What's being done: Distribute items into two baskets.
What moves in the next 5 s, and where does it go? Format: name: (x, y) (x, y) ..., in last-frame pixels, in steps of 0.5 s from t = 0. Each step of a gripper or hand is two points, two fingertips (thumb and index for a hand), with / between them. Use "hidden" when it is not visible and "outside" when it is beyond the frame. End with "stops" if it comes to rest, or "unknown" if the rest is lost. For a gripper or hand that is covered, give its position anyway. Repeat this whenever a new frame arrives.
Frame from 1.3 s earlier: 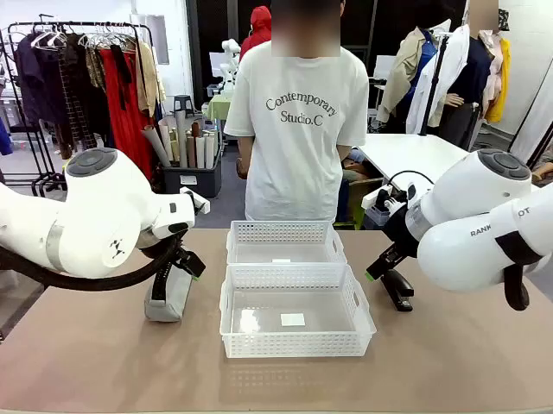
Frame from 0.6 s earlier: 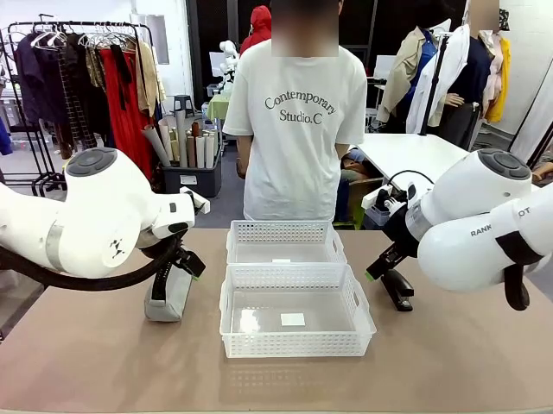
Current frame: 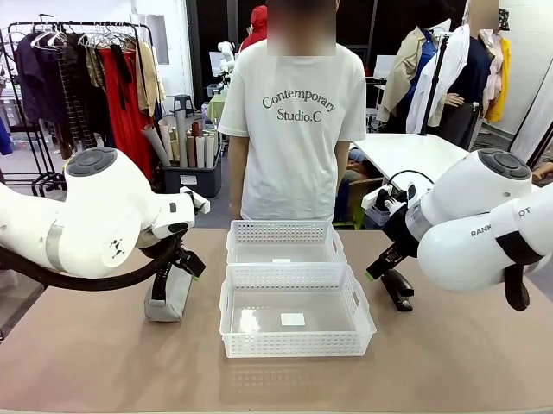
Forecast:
hand on the left: (243, 224)/(237, 233) (243, 227)/(236, 237) (242, 231)/(236, 241) (242, 234)/(235, 245) stops
robot's left gripper: (197, 277)/(169, 260) (197, 277)/(169, 260) (198, 276)/(170, 259) (210, 257)/(180, 242) (219, 231)/(191, 229) (214, 220)/(189, 227) (213, 222)/(187, 228) (218, 208)/(196, 226) (215, 162)/(204, 197) (194, 134)/(189, 174) (186, 129)/(183, 170)
robot's right gripper: (394, 258)/(369, 277) (394, 258)/(369, 277) (394, 259)/(369, 277) (384, 256)/(357, 271) (381, 238)/(350, 240) (379, 235)/(348, 220) (378, 235)/(346, 221) (363, 232)/(334, 209) (346, 197)/(328, 159) (360, 169)/(349, 128) (368, 158)/(362, 114)

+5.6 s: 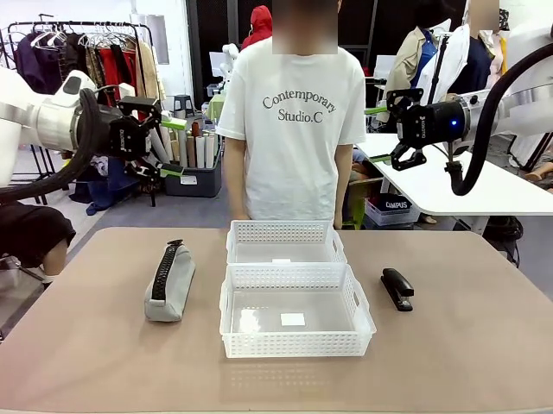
hand on the left: (248, 232)/(242, 243) (249, 230)/(243, 241) (249, 229)/(244, 239) (244, 224)/(237, 235) (231, 216)/(217, 229) (218, 207)/(198, 222) (210, 202)/(186, 218) (212, 201)/(187, 217) (213, 201)/(188, 217) (215, 200)/(190, 216) (219, 196)/(194, 215)
robot's left gripper: (185, 129)/(183, 170) (155, 94)/(159, 141) (158, 96)/(163, 143) (158, 97)/(163, 145) (158, 97)/(163, 145) (158, 97)/(163, 145) (158, 97)/(163, 145) (160, 99)/(163, 146) (172, 119)/(155, 158) (176, 134)/(156, 170) (172, 150)/(147, 177)
robot's right gripper: (370, 158)/(365, 113) (387, 149)/(389, 101) (395, 132)/(401, 84) stops

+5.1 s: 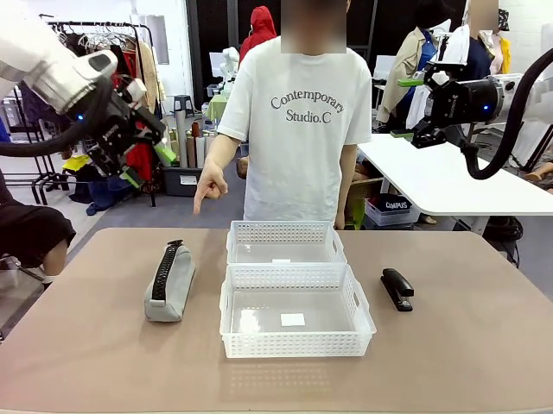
grey zippered pencil case: (170, 282) (170, 282) (170, 282) (170, 282) (170, 282) (170, 282) (170, 282) (170, 283) (167, 284) (164, 274) (157, 251)
hand on the left: (219, 195)/(195, 215) (217, 197)/(194, 216) (215, 198)/(192, 216) (215, 198)/(192, 217) (216, 198)/(193, 218) (217, 200)/(194, 220) (217, 200)/(195, 220) (218, 201)/(196, 219) (221, 190)/(208, 202) (275, 175)/(268, 180) (255, 222)/(249, 231)
robot's left gripper: (172, 159)/(144, 182) (170, 208)/(134, 215) (173, 220)/(136, 225) (178, 229)/(141, 234) (195, 251)/(158, 253) (186, 260)/(149, 259) (185, 269)/(147, 269) (175, 274)/(151, 273) (166, 276)/(160, 276) (163, 267)/(159, 267) (156, 241)/(152, 241)

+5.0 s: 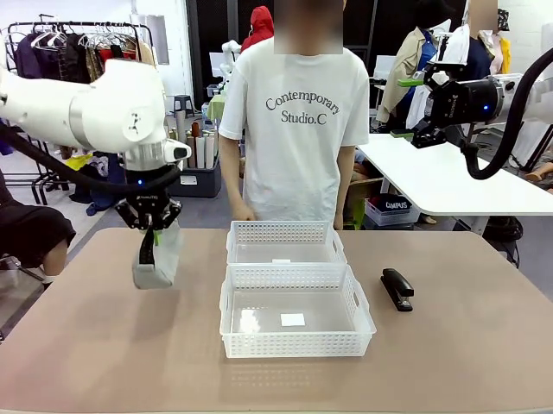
grey zippered pencil case: (157, 251) (150, 205) (147, 182) (147, 174) (146, 169) (146, 169) (146, 169) (146, 169) (147, 169) (149, 169) (154, 168)
hand on the left: (255, 222)/(249, 231) (247, 228)/(241, 239) (245, 230)/(239, 241) (246, 229)/(241, 239) (253, 204)/(248, 210) (268, 143)/(262, 139) (276, 223)/(263, 251) (272, 231)/(260, 260) (270, 231)/(257, 261) stops
robot's left gripper: (156, 241)/(152, 241) (151, 202)/(147, 201) (145, 156)/(140, 156) (146, 159)/(142, 158) stops

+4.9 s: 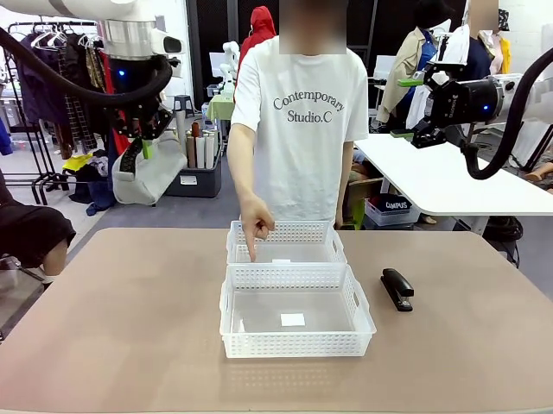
grey zippered pencil case: (150, 168) (168, 166) (204, 171) (240, 175) (264, 186) (273, 196) (276, 202) stops
hand on the left: (266, 231)/(253, 261) (264, 232)/(251, 261) (262, 231)/(250, 259) (261, 230)/(250, 257) (257, 191)/(248, 194) (254, 180)/(244, 184) (252, 190)/(242, 200) (247, 203)/(239, 214) (242, 216)/(236, 228) (243, 217)/(237, 229) (245, 219)/(239, 230)
hand on the right: (334, 229)/(337, 241) (334, 229)/(337, 241) (334, 230)/(337, 241) (334, 231)/(337, 241) (332, 184)/(353, 185) (325, 166)/(361, 157) (320, 172)/(362, 157) (322, 169)/(363, 155) (323, 167)/(364, 153) (334, 148)/(353, 156) (342, 225)/(344, 253)
robot's left gripper: (148, 157)/(144, 156) (166, 156)/(163, 154) (204, 154)/(202, 152) (237, 167)/(236, 165) (259, 176)/(259, 174) (268, 190)/(268, 187) (270, 193)/(269, 191) stops

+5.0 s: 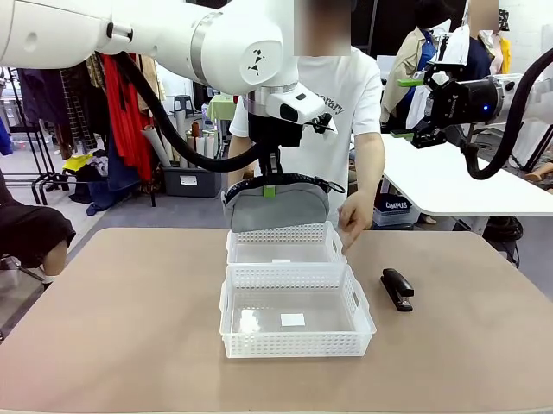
grey zippered pencil case: (276, 203) (276, 203) (276, 203) (282, 210) (286, 235) (291, 263) (290, 281) (285, 291) (282, 298) (282, 302) (283, 308)
hand on the right: (342, 225)/(344, 253) (329, 234)/(331, 264) (324, 232)/(326, 262) (325, 232)/(328, 262) (324, 228)/(330, 258) (323, 225)/(329, 255) (324, 224)/(330, 255) (327, 223)/(335, 257) (337, 209)/(341, 238) (351, 210)/(353, 223) (338, 219)/(340, 230)
robot's left gripper: (270, 195)/(270, 192) (270, 195)/(270, 192) (270, 195)/(270, 192) (274, 200)/(273, 197) (281, 222)/(281, 219) (285, 256)/(285, 253) (291, 273)/(291, 270) (281, 282)/(281, 279) (276, 289)/(277, 286) (276, 292)/(277, 289) (277, 298)/(277, 295)

